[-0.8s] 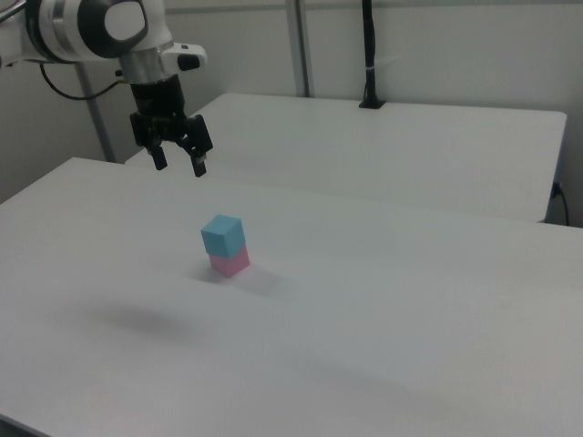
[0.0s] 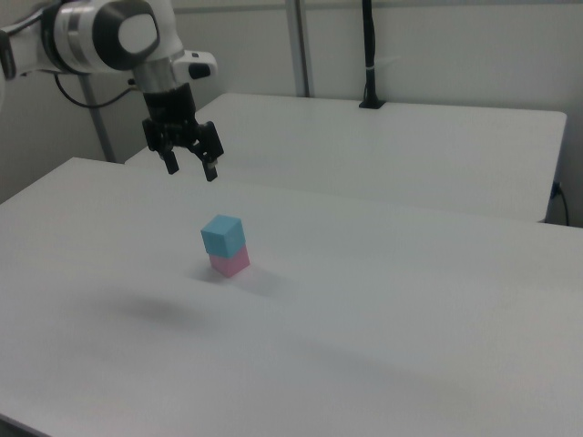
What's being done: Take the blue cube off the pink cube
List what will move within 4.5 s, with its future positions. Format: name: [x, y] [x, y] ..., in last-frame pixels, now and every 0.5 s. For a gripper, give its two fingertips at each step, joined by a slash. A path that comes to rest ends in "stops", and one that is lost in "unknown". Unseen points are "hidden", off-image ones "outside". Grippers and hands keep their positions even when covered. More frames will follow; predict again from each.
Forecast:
blue cube: [223, 236] [223, 236] [223, 236] [223, 236] [222, 235] [201, 237] [156, 241] [139, 246] [136, 251] [134, 254]
gripper: [212, 179]/[177, 173] [227, 208]/[194, 202] [231, 229]/[197, 224] [233, 229]/[199, 225] [234, 233]/[204, 229] [228, 233]/[208, 231] [165, 236]/[147, 235] [142, 248]/[120, 247] [158, 221]/[127, 219] [208, 183]/[172, 179]

